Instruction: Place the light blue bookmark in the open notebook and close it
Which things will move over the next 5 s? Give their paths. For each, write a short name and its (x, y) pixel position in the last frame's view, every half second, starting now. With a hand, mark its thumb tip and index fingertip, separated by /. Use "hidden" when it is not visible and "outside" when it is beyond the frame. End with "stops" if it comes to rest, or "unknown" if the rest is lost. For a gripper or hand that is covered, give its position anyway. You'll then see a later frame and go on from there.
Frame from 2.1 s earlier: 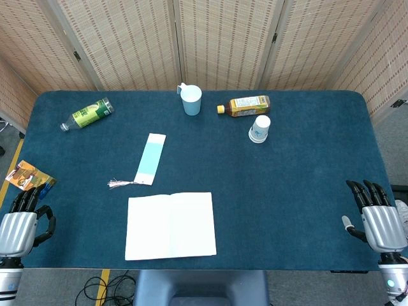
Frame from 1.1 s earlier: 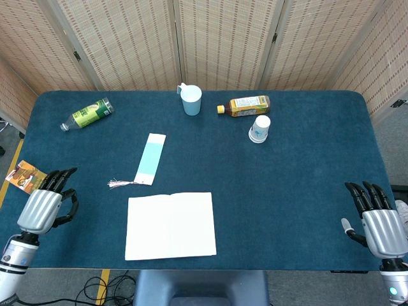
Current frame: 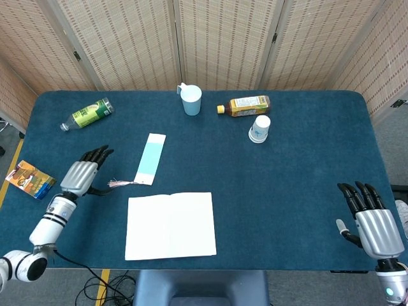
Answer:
light blue bookmark with tassel: (150, 159) (150, 159) (150, 159) (150, 159) (150, 159) (151, 160) (158, 164) (165, 170) stops
left robot hand: (112, 190)/(113, 150) (125, 166)/(129, 150) (133, 162)/(134, 147) (137, 160)/(136, 147) (142, 159)/(141, 146) (144, 159)/(144, 148) (155, 163)/(156, 150) (167, 171)/(171, 156) (158, 186)/(167, 161) (150, 195)/(163, 167) (143, 188)/(153, 163)
right robot hand: (338, 220)/(338, 184) (339, 219)/(339, 183) (339, 218)/(340, 182) (341, 218)/(342, 182) (343, 218)/(344, 182) (345, 219)/(347, 183) (348, 220)/(350, 184) (348, 220)/(351, 184) (345, 219)/(348, 183) stops

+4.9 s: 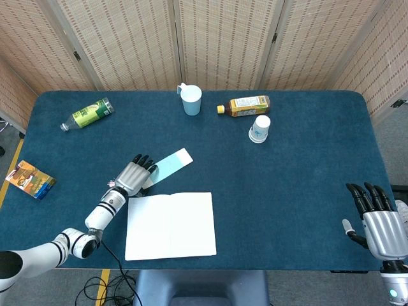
light blue bookmark with tassel: (165, 170) (157, 162) (157, 161) (157, 161) (157, 161) (159, 163) (161, 164) (162, 164) (163, 165) (164, 164) (172, 172)
left robot hand: (146, 191)/(157, 166) (130, 173)/(140, 151) (139, 178)/(144, 152) (149, 174)/(150, 149) (153, 174)/(153, 151) (157, 176)/(156, 154) (159, 177)/(159, 155) (157, 175)/(160, 154) (157, 175)/(163, 155) (159, 173)/(165, 152) (162, 181)/(174, 159)
right robot hand: (344, 220)/(346, 184) (345, 220)/(347, 184) (346, 221)/(349, 185) (348, 220)/(351, 184) stops

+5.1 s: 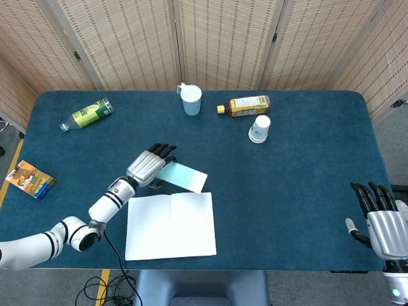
light blue bookmark with tassel: (174, 173) (187, 196) (193, 214) (190, 223) (182, 226) (184, 226) (185, 223) stops
left robot hand: (163, 183)/(176, 161) (175, 200)/(191, 181) (180, 213)/(199, 198) (176, 220)/(197, 208) (169, 222)/(191, 212) (170, 221)/(196, 210) (165, 211)/(192, 193) (144, 193)/(162, 165) (127, 187)/(138, 155) (120, 189)/(129, 156) (112, 193)/(120, 159)
right robot hand: (347, 219)/(351, 183) (350, 220)/(354, 185) (350, 221)/(354, 186) (349, 222)/(354, 186) (349, 222)/(354, 186) (351, 223)/(356, 187) (348, 223)/(351, 187) (328, 224)/(324, 190) (288, 234)/(273, 206) (244, 247)/(219, 228) (221, 246)/(196, 232)

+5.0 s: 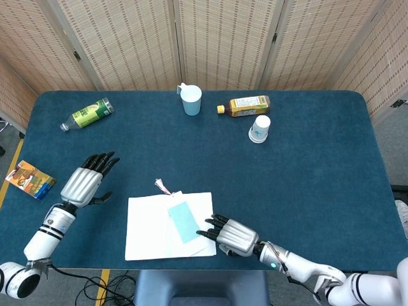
left robot hand: (112, 193)/(120, 159) (108, 194)/(116, 160) (107, 195)/(115, 161) (105, 196)/(113, 162) (104, 196)/(111, 162) (103, 196)/(110, 162) (102, 196)/(109, 162) (103, 196)/(109, 162) (105, 195)/(111, 161) (112, 204)/(125, 175) (119, 221)/(138, 193)
right robot hand: (221, 246)/(196, 232) (214, 242)/(190, 229) (207, 249)/(183, 237) (201, 251)/(177, 239) (197, 247)/(172, 235) (190, 246)/(165, 235) (189, 247)/(164, 236) (190, 247)/(164, 235) (209, 229)/(185, 214) (274, 211)/(258, 184) (314, 212)/(305, 178)

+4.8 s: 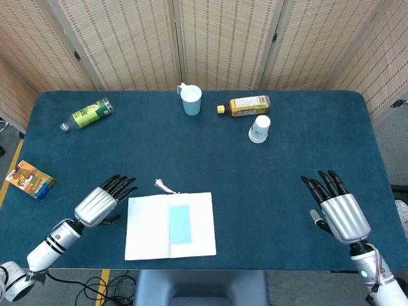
light blue bookmark with tassel: (180, 224) (180, 224) (180, 224) (182, 224) (182, 223) (187, 222) (193, 220) (197, 218) (195, 218) (187, 221) (182, 222)
white notebook with yellow spine: (171, 226) (171, 226) (171, 226) (172, 226) (173, 225) (177, 224) (184, 222) (188, 220) (187, 220) (183, 221) (184, 222)
left robot hand: (120, 215)/(138, 188) (117, 228)/(139, 201) (123, 239)/(145, 214) (130, 239)/(149, 218) (131, 239)/(150, 220) (136, 240)/(156, 220) (143, 241)/(159, 221) (147, 239)/(162, 221) (148, 235)/(161, 222) (147, 228)/(156, 222) (155, 225)/(162, 222)
right robot hand: (312, 211)/(302, 177) (318, 214)/(310, 178) (316, 214)/(308, 179) (318, 214)/(311, 179) (319, 214)/(312, 178) (322, 215)/(316, 178) (324, 213)/(319, 178) (325, 213)/(320, 176) (326, 212)/(322, 176) (327, 212)/(324, 176) (330, 212)/(327, 176)

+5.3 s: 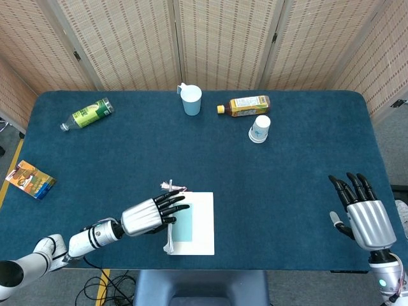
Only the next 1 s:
left robot hand: (168, 225)/(175, 222) (171, 216)/(185, 196) (127, 203)/(129, 171)
right robot hand: (331, 212)/(329, 176) (338, 213)/(337, 176) (343, 213)/(341, 178)

